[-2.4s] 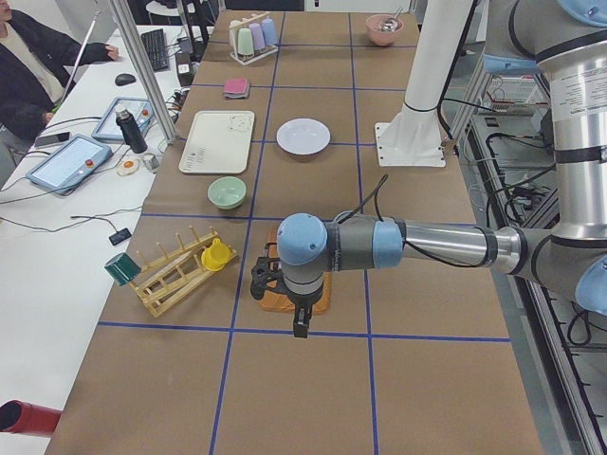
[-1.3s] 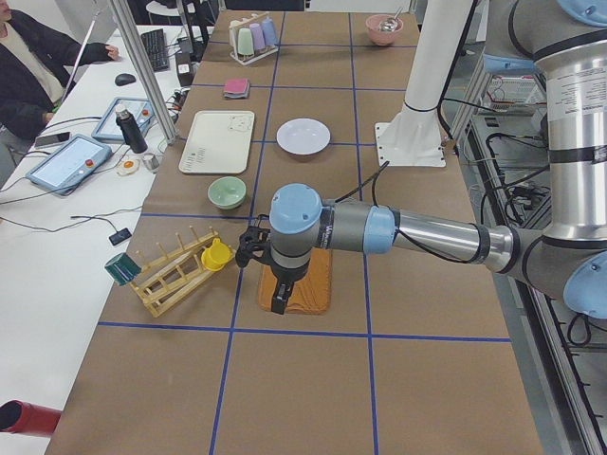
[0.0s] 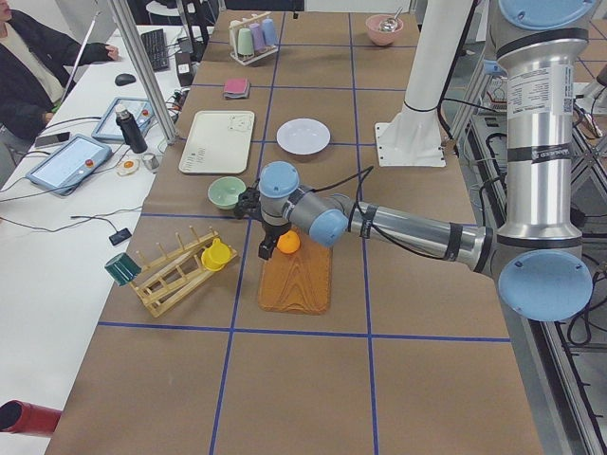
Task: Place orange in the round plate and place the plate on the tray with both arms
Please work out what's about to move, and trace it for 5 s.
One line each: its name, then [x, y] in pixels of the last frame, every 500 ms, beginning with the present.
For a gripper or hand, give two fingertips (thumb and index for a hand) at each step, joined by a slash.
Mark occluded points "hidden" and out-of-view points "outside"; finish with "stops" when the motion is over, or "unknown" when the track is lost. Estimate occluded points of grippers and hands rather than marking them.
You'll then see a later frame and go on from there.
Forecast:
orange: [288, 243] [288, 243] [288, 243] [288, 243] [288, 243] [290, 224] [292, 183] [299, 149] [304, 128] stops
robot's left gripper: [268, 256]/[282, 231] [280, 247]/[290, 224] [283, 250]/[293, 229] [280, 252]/[290, 232] [280, 255]/[289, 236] [281, 236]/[290, 219] [285, 184]/[290, 168] [299, 145]/[300, 132] [302, 140]/[302, 128] [302, 144]/[302, 132] [298, 138]/[299, 123]

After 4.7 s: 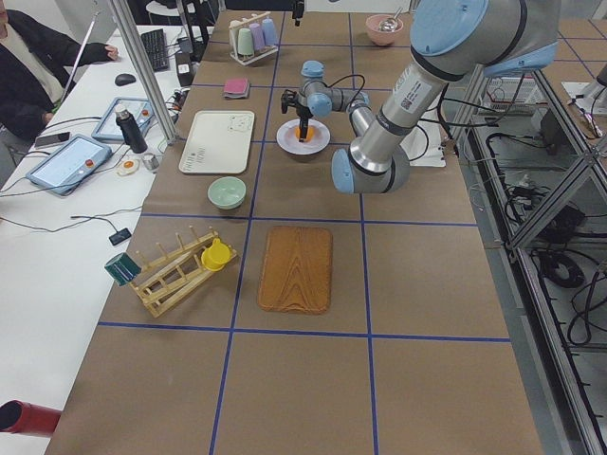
orange: [304, 133] [304, 133] [304, 133] [304, 133] [304, 133] [304, 133] [304, 133] [304, 133] [304, 133] [302, 133] [292, 135]
robot's left gripper: [301, 142]/[302, 128] [294, 141]/[297, 125] [281, 167]/[291, 152] [256, 225]/[275, 207] [243, 317]/[264, 289] [257, 362]/[273, 324] [263, 364]/[277, 326] stops
robot's right gripper: [299, 29]/[296, 23] [297, 31]/[295, 25] [295, 47]/[296, 43] [306, 62]/[311, 61] [316, 76]/[323, 80] [321, 91]/[330, 97] [317, 111]/[328, 117] [311, 116]/[321, 121] [308, 122]/[316, 126] [306, 125]/[314, 128] [307, 126]/[310, 127]

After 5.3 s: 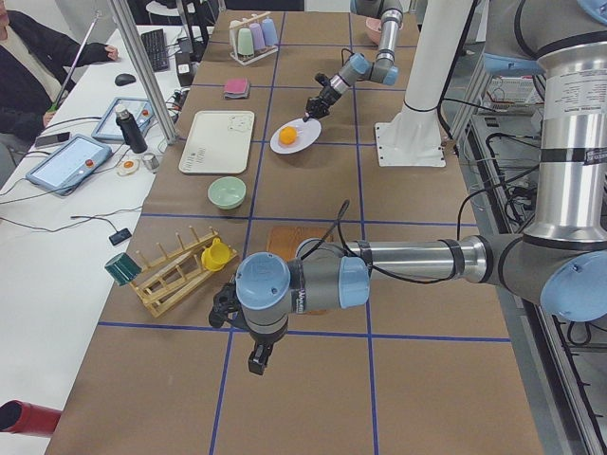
orange: [287, 136] [277, 129] [266, 123] [241, 123] [211, 124] [211, 133] [212, 140] stops
white round plate: [296, 136] [285, 127] [274, 119] [249, 118] [219, 121] [219, 131] [220, 138] stops
metal stick with green handle: [76, 62] [76, 62] [76, 62] [76, 62] [76, 62] [75, 62] [68, 56] [48, 39] [40, 31] [34, 27] [39, 27]
hand on the left: [54, 110]/[55, 115] [54, 110]/[55, 115] [54, 110]/[55, 115] [54, 110]/[55, 115] [54, 110]/[55, 115] [52, 108]/[55, 113] [49, 102]/[54, 107] [43, 86]/[51, 91] [41, 76]/[49, 81] [42, 70]/[51, 73] [47, 69]/[56, 72]
hand on the right: [110, 55]/[116, 60] [110, 55]/[116, 60] [110, 55]/[116, 60] [110, 55]/[116, 60] [110, 55]/[116, 60] [110, 55]/[116, 60] [110, 55]/[116, 60] [110, 55]/[116, 60] [108, 55]/[113, 60] [103, 56]/[108, 62] [75, 32]/[75, 30]
robot's left gripper: [263, 363]/[277, 325] [263, 363]/[277, 325] [263, 361]/[277, 324] [263, 361]/[277, 324] [262, 360]/[276, 322] [261, 359]/[276, 322] [261, 358]/[276, 320] [263, 360]/[278, 322] [267, 362]/[281, 324] [273, 350]/[281, 312] [277, 338]/[288, 304]
robot's right gripper: [305, 123]/[307, 125] [299, 113]/[299, 114] [288, 103]/[288, 103] [261, 102]/[262, 103] [237, 109]/[237, 109] [235, 120]/[235, 121] [240, 120]/[246, 124] [250, 109]/[264, 110] [261, 81]/[270, 73] [270, 51]/[273, 41] [284, 24]/[284, 15]

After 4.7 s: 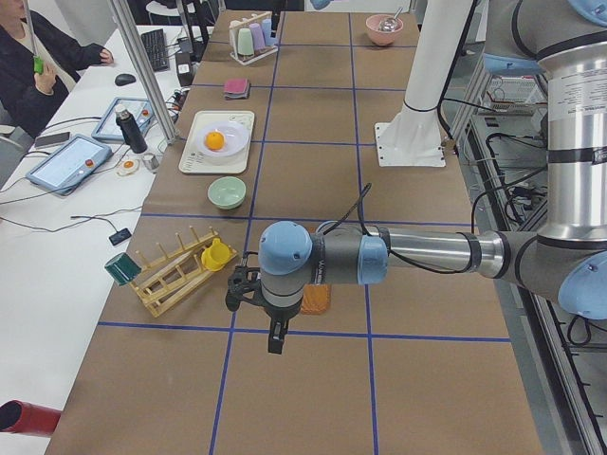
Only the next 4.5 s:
metal stick with green handle: [31, 26] [44, 28] [55, 32] [64, 36] stops
hand on the left: [42, 67]/[52, 70] [49, 71]/[59, 73] [57, 74]/[66, 75] [63, 77]/[73, 78] stops
hand on the right: [101, 57]/[106, 63] [60, 19]/[58, 12] [59, 10]/[56, 4] [64, 8]/[61, 3] stops
robot's left gripper: [277, 346]/[285, 309] [277, 332]/[288, 299] [280, 328]/[292, 296] [284, 315]/[294, 282] [296, 328]/[305, 294] [299, 332]/[308, 298] stops
robot's right gripper: [275, 41]/[276, 32] [292, 16]/[291, 8] [315, 13]/[314, 4] stops

